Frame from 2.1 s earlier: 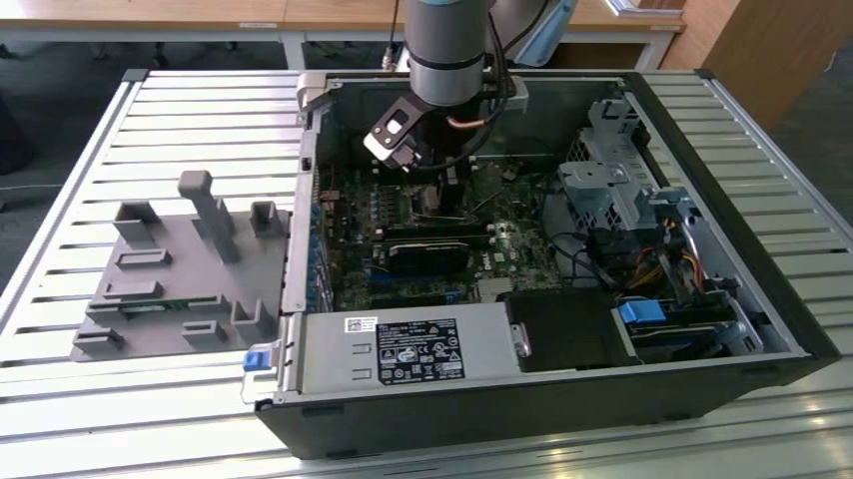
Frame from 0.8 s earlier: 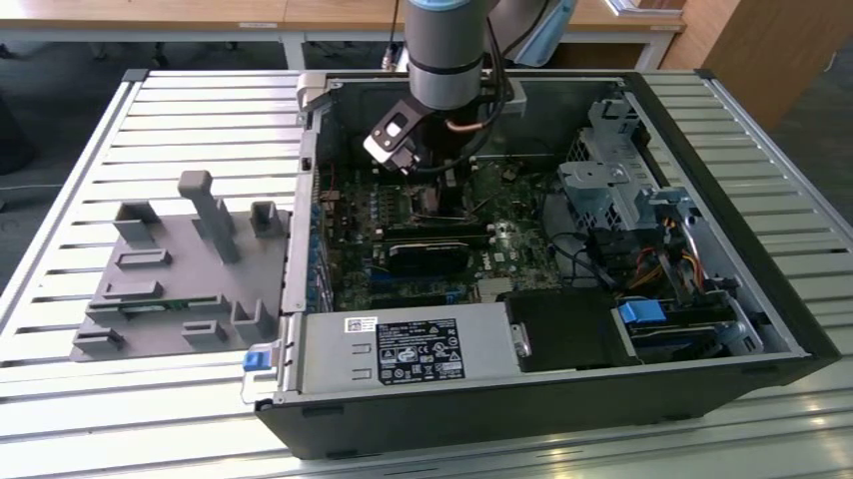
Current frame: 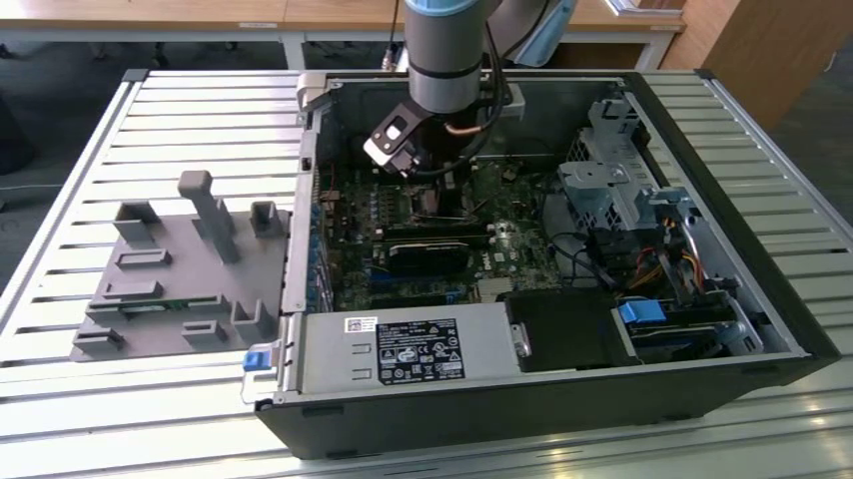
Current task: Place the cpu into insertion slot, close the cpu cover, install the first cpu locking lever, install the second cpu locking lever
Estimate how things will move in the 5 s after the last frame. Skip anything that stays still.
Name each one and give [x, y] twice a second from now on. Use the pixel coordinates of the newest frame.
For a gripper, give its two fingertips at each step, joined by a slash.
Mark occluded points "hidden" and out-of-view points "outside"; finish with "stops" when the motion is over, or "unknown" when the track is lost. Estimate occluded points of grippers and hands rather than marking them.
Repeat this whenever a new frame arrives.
gripper: [443, 223]/[439, 200] [443, 224]/[439, 201] [443, 225]/[439, 201] [443, 226]/[439, 199] [444, 224]/[439, 196] [444, 218]/[440, 193] [443, 213]/[440, 197] [442, 207]/[441, 202] stops

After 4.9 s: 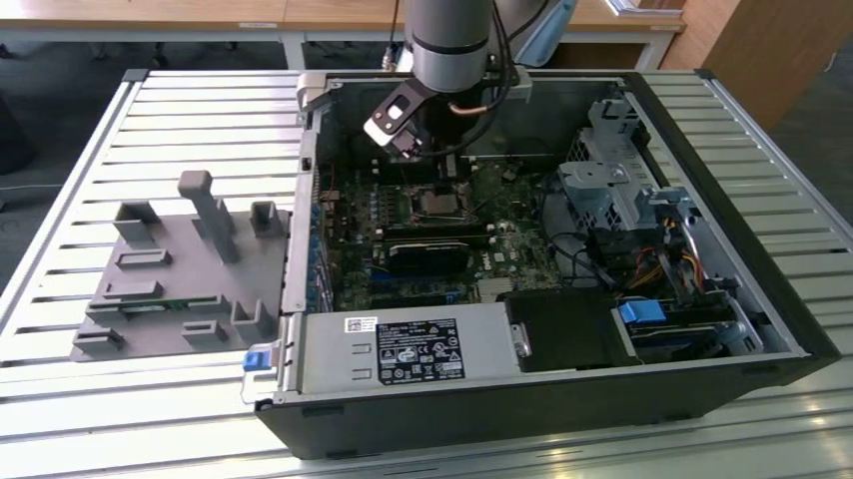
gripper: [442, 201]/[442, 201] [442, 198]/[442, 198] [443, 194]/[442, 194] [443, 189]/[443, 189] [444, 184]/[444, 183] [445, 174]/[445, 173] [446, 168]/[445, 168] [446, 171]/[446, 170] [452, 172]/[452, 172] [465, 172]/[465, 172] [475, 173]/[475, 173]

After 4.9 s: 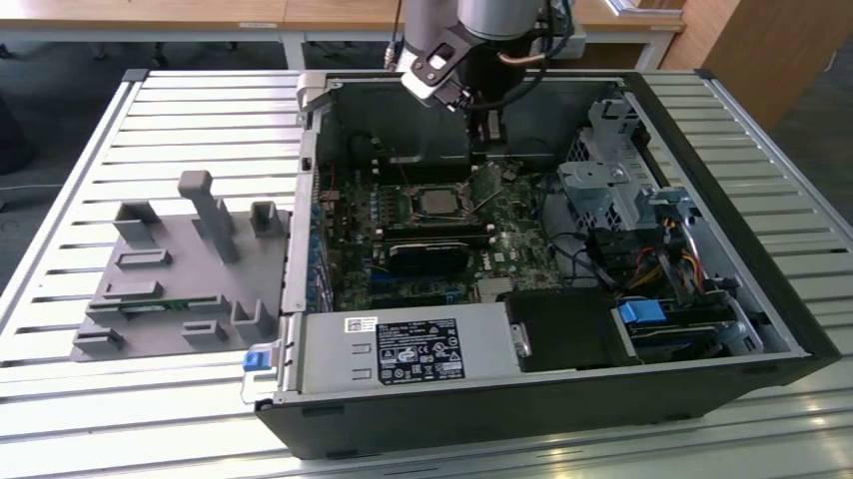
gripper: [473, 173]/[473, 173] [478, 175]/[478, 175] [485, 176]/[485, 176] [490, 177]/[490, 177] [493, 177]/[493, 176] [497, 177]/[497, 177] [501, 177]/[501, 177] [507, 177]/[507, 177] [510, 179]/[510, 178] stops

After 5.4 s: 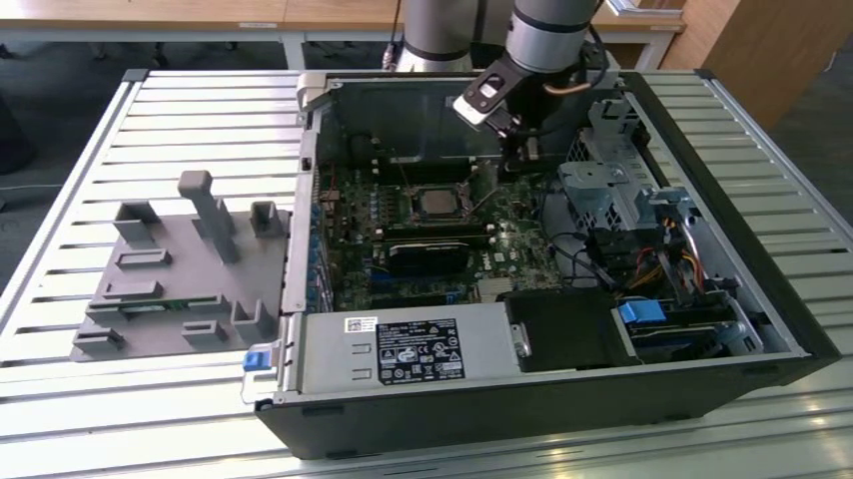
metal CPU socket cover: [482, 181] [475, 180] [467, 180] [452, 187] [439, 198] stops
gripper: [504, 187]/[504, 186] [493, 188]/[493, 187] [480, 189]/[480, 189] [471, 190]/[471, 190] [466, 192]/[466, 191] [458, 193]/[458, 193] [454, 196]/[454, 196] [451, 199]/[451, 199] [441, 201]/[441, 200] [435, 203]/[435, 203] [430, 205]/[430, 205]

